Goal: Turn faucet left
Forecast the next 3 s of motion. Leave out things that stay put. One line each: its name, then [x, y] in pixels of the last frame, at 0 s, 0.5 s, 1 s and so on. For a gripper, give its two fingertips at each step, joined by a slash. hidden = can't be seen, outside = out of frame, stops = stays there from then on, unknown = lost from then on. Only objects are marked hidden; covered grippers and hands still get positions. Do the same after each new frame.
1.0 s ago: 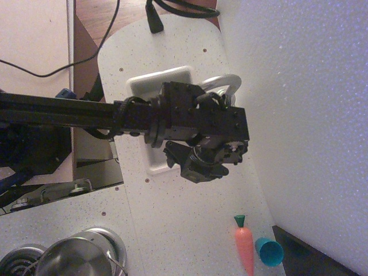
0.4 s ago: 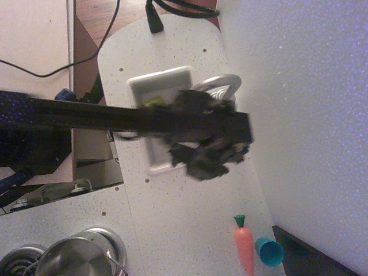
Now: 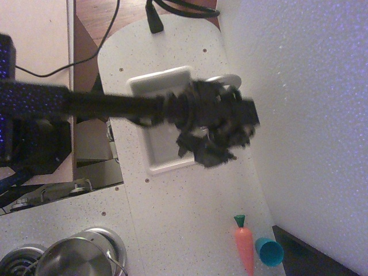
silver curved faucet: [220, 86] [220, 86] [220, 86] [225, 79] [228, 76] [233, 70] [237, 67]
black robot gripper: [181, 158]/[208, 166] [166, 143]/[195, 151] [154, 128]/[186, 135] [169, 108]/[199, 109] [172, 97]/[203, 99] [168, 63]/[200, 62] [175, 69]/[205, 67]

